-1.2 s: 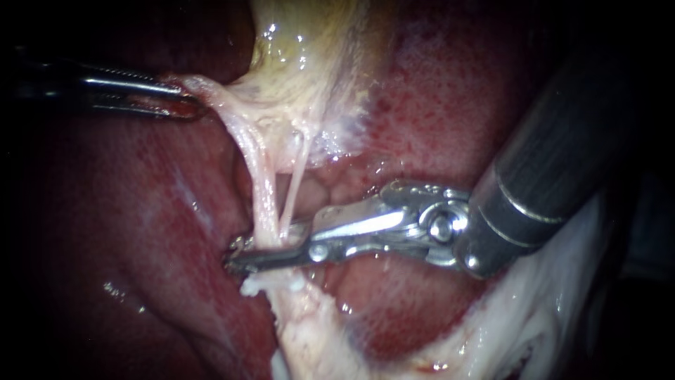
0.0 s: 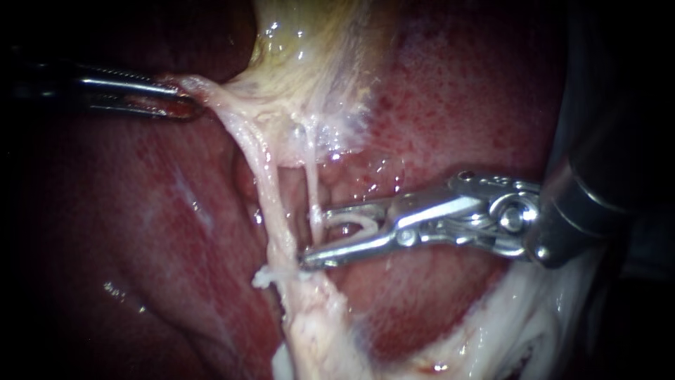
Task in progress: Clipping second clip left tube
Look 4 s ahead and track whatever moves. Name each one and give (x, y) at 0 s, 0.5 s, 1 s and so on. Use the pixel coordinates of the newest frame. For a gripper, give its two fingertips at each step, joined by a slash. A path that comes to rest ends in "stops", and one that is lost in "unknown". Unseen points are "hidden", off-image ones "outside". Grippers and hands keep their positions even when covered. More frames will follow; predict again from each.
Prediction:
white surgical clip: (342, 231) (342, 236) (336, 240) (324, 243) (310, 239) (279, 252) (262, 266) (256, 275) (253, 278)
right gripper: (302, 260)/(314, 216) (302, 267)/(311, 220) (295, 272)/(304, 224) (286, 275)/(296, 228) (272, 270)/(283, 225) (238, 283)/(252, 238) (219, 297)/(230, 254) (216, 301)/(220, 271) (215, 292)/(217, 278)

